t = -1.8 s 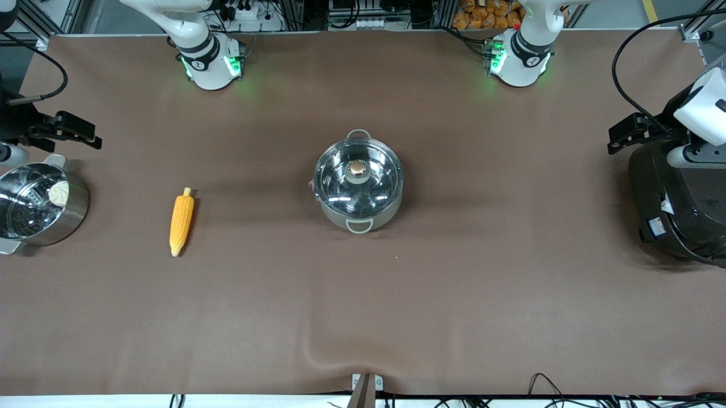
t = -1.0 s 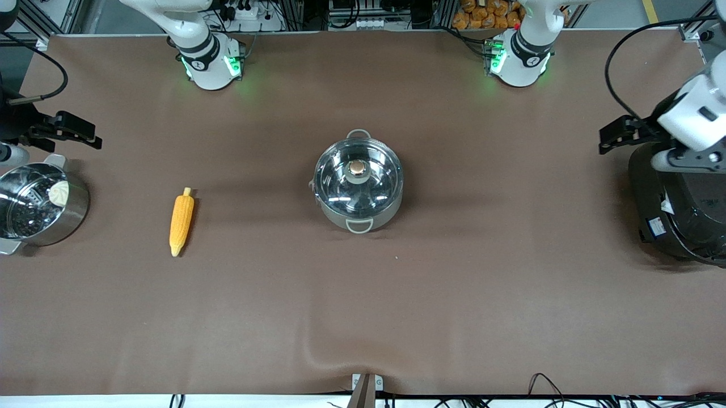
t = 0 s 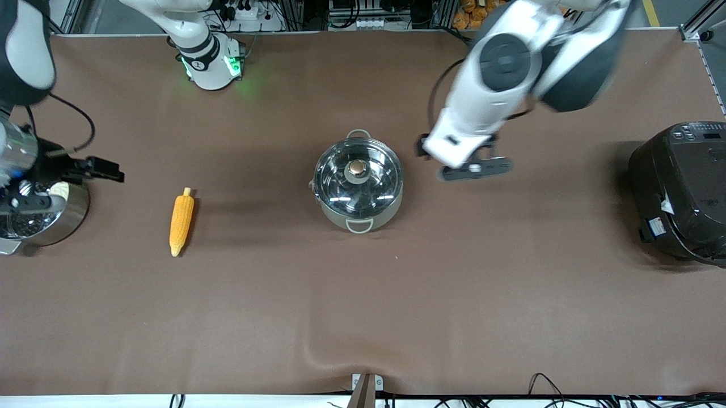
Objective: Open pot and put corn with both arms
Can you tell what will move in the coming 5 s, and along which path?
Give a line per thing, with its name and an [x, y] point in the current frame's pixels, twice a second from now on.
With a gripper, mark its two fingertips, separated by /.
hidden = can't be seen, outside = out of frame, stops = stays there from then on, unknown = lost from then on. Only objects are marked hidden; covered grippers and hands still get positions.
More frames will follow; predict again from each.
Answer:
yellow corn cob: [181, 221] [181, 221] [181, 221] [181, 221] [181, 221] [181, 221] [180, 220] [188, 217] [222, 210] [277, 201] [331, 193]
glass pot lid with knob: [357, 177] [357, 177] [357, 177] [357, 177] [357, 177] [357, 177] [357, 177] [380, 180] [462, 186] [514, 193] [522, 197]
robot's left gripper: [426, 156]/[466, 151] [362, 164]/[396, 155] [345, 171]/[373, 165] [342, 173]/[368, 168] [342, 172]/[365, 167] [344, 173]/[366, 168] [348, 173]/[366, 169] [362, 173]/[379, 167] [447, 177]/[467, 170] [537, 197]/[555, 191] [519, 194]/[535, 191]
robot's right gripper: [83, 181]/[122, 179] [112, 211]/[146, 210] [134, 223]/[165, 223] [157, 225]/[185, 226] [164, 222]/[191, 223] [173, 222]/[186, 222] [174, 223]/[185, 222] [180, 219]/[191, 217] [211, 215]/[223, 211] [275, 201]/[287, 195] [325, 199]/[334, 191]

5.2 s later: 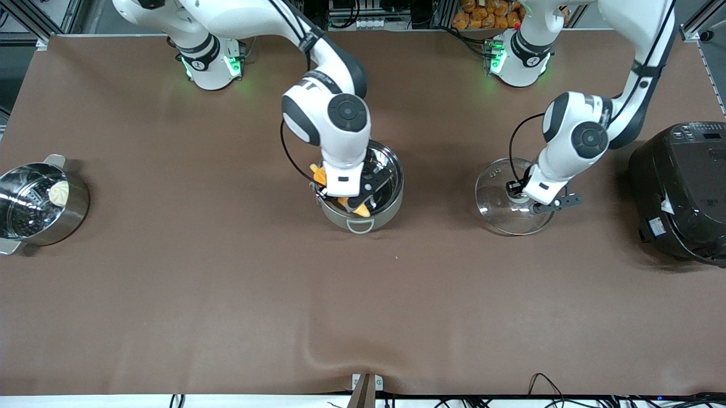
yellow corn cob: [339, 190] [351, 186] [355, 184] stops
robot's left gripper: [512, 195]/[527, 191] [507, 195]/[522, 192] [517, 208]/[546, 200] [571, 206]/[608, 194] [598, 185]/[642, 174] [602, 171]/[651, 164] [598, 159]/[646, 159] [606, 159]/[655, 160] [602, 155]/[651, 156] [609, 152]/[659, 152] [607, 151]/[657, 152]
robot's right gripper: [334, 198]/[343, 190] [345, 192]/[354, 184] [349, 189]/[357, 182] [349, 188]/[358, 181] [347, 189]/[363, 177] [328, 189]/[357, 175] [209, 205]/[249, 203] [116, 188]/[159, 190] [59, 149]/[104, 150] stops

